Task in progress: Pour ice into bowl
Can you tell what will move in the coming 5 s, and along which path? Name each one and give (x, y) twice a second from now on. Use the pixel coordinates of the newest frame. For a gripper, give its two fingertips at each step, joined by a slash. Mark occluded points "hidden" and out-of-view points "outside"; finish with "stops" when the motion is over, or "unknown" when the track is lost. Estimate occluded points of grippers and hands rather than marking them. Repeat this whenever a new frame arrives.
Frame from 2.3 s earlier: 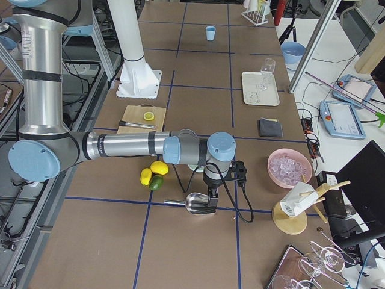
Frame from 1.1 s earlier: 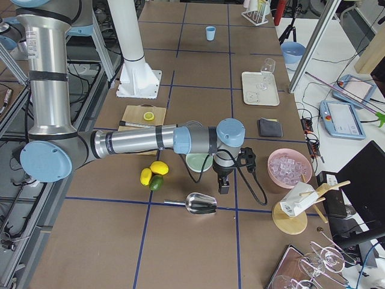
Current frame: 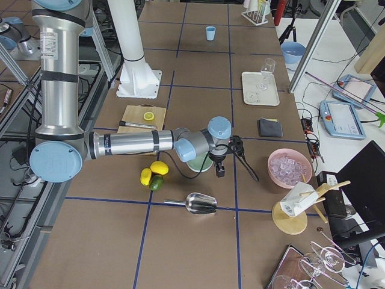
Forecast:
light green bowl: (199, 161) (199, 161) (203, 152) (214, 123) (220, 96) (214, 71) (211, 63) stops
robot's left gripper: outside/(214, 1) outside/(214, 1) outside/(214, 1) outside/(214, 1) outside/(214, 1) outside/(214, 1) outside/(214, 1) outside/(215, 1) outside/(217, 1) outside/(219, 1) outside
robot's right gripper: (213, 157)/(218, 174) (208, 161)/(212, 176) (208, 167)/(209, 170) (220, 146)/(220, 147) (223, 97)/(223, 98) (214, 72)/(214, 72) (210, 70)/(210, 70) (211, 64)/(211, 73) (222, 72)/(223, 82) (236, 107)/(244, 119) (225, 154)/(237, 170)

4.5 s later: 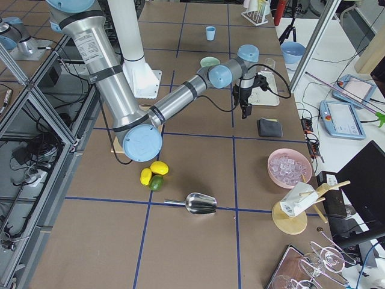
robot's left gripper: outside/(219, 1) outside outside (227, 4)/(222, 9) (212, 15)/(208, 19) (205, 21)/(202, 26) (204, 27)/(202, 32) (207, 29)/(206, 35) (209, 31)/(208, 37) (210, 31)/(209, 37) (212, 32)/(211, 37)
robot's right gripper: (236, 107)/(244, 119) (225, 155)/(236, 170) (204, 183)/(211, 203) stops

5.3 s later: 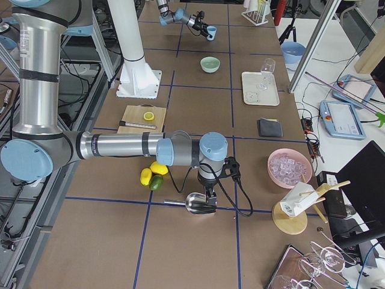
light blue cup: (211, 33) (211, 32) (212, 31) (213, 29) (218, 26) (222, 23) (225, 24) (227, 24) (225, 28) (219, 38) (215, 45)
robot's left gripper: (212, 33)/(211, 38) (212, 33)/(212, 39) (213, 35)/(212, 40) (214, 31)/(212, 36) (219, 29)/(216, 34) (225, 27)/(220, 30) (226, 26)/(221, 30) (230, 24)/(226, 28) (229, 30)/(226, 37) (223, 36)/(219, 45) (220, 46)/(215, 54)

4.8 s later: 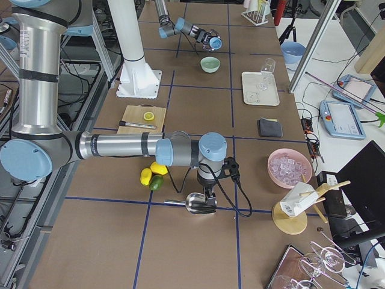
light blue cup: (215, 43) (214, 47) (214, 50) (214, 53) (214, 53) (214, 52) (214, 50) (214, 48) (214, 45) (213, 47) (212, 49)
robot's left gripper: (221, 42)/(217, 51) (219, 47)/(215, 55) (219, 50)/(215, 56) (219, 52)/(216, 56) (219, 52)/(216, 55) (219, 51)/(216, 55) (220, 50)/(217, 53) (220, 46)/(217, 50) (220, 42)/(217, 49) (218, 47)/(213, 55) (216, 52)/(211, 58)

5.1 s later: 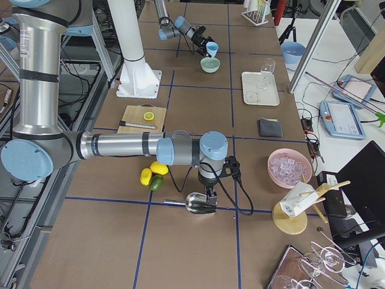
light blue cup: (212, 49) (214, 41) (217, 32) (219, 24) (219, 23) (219, 23) (219, 24) (219, 25) (218, 27) (217, 29) (216, 31)
robot's left gripper: (216, 52)/(211, 58) (218, 47)/(216, 51) (221, 32)/(220, 36) (221, 26)/(220, 30) (220, 26)/(219, 30) (220, 25)/(219, 29) (221, 25)/(220, 29) (220, 28)/(220, 32) (220, 30)/(219, 34) stops

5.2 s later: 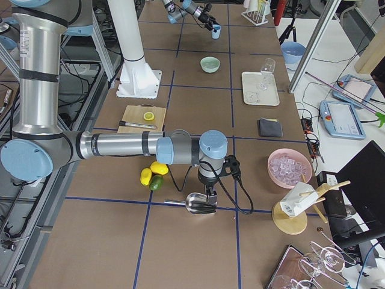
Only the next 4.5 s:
robot's left gripper: (218, 27)/(216, 33) (223, 19)/(220, 25) (226, 12)/(223, 18) (229, 2)/(224, 9) outside/(220, 3) outside/(208, 1) outside outside stops
robot's right gripper: (204, 180)/(209, 200) (204, 179)/(209, 200) (204, 179)/(209, 199) (207, 174)/(210, 194) (207, 173)/(209, 193) (207, 173)/(209, 193) (207, 171)/(210, 191) (211, 153)/(216, 172) (218, 111)/(221, 126) (216, 74)/(217, 87)

